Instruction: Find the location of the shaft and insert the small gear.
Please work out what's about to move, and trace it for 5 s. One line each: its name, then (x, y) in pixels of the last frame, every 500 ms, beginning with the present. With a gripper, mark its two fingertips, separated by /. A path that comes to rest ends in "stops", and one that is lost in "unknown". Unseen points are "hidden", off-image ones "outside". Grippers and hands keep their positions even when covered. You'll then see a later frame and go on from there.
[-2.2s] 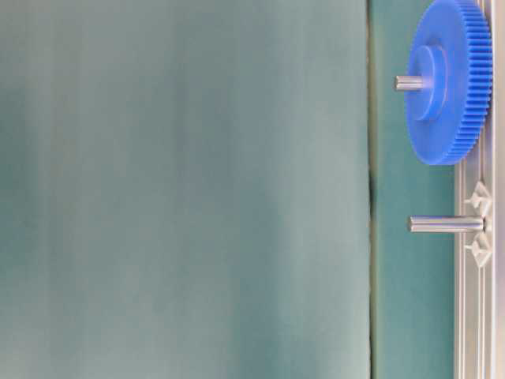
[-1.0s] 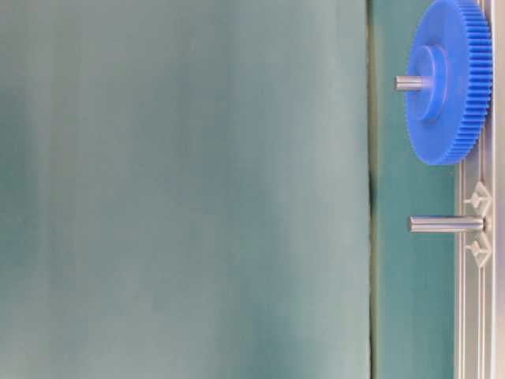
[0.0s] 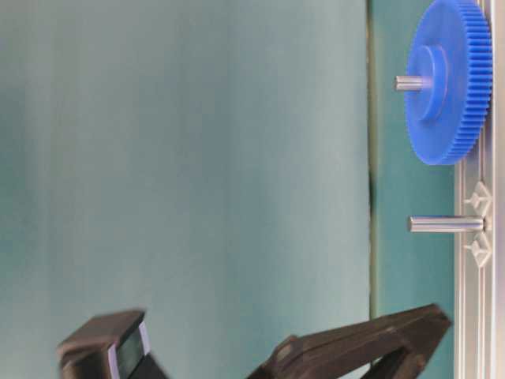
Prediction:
black robot gripper: (451, 324)/(439, 311) (471, 312)/(464, 300) (492, 299)/(490, 289) (503, 292)/(503, 283) outside outside outside outside outside outside outside

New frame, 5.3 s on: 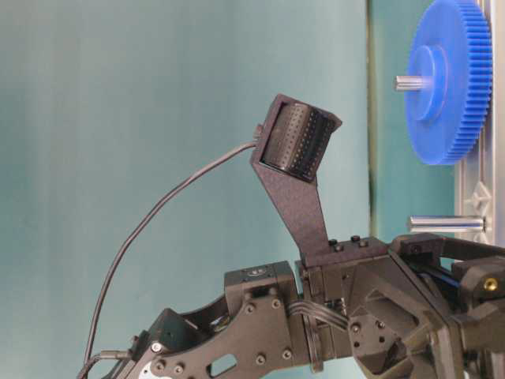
small blue gear: hidden hidden (477, 273) (399, 239) (353, 220) (370, 217) (384, 219) (393, 222) (403, 226) (407, 227) (407, 224)
black robot gripper: outside outside (485, 279)/(458, 259) (396, 243)/(379, 229) (348, 223)/(338, 212) (367, 219)/(356, 212) (381, 220)/(370, 214) (392, 223)/(380, 217) (402, 227)/(389, 221) (406, 225)/(393, 220) (406, 220)/(394, 216)

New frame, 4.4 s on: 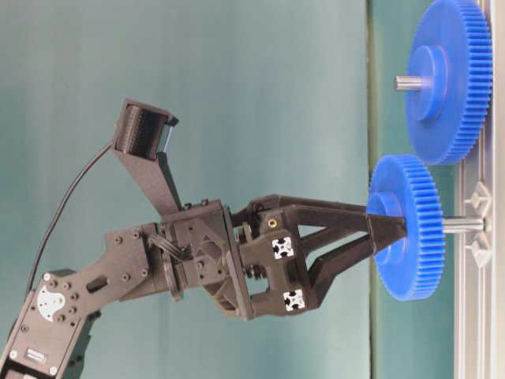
small blue gear: (407, 227) (407, 223) (408, 224) (407, 224) (413, 225) (427, 225) (444, 225) (461, 224) stops
black robot gripper: (406, 227)/(393, 221) (406, 220)/(394, 216) (406, 220)/(394, 216) (405, 220)/(394, 216) (380, 222)/(362, 217) (373, 223)/(353, 218) (376, 225)/(354, 217) (378, 226)/(355, 217) (365, 223)/(343, 214) (347, 220)/(328, 211) (327, 220)/(323, 215)

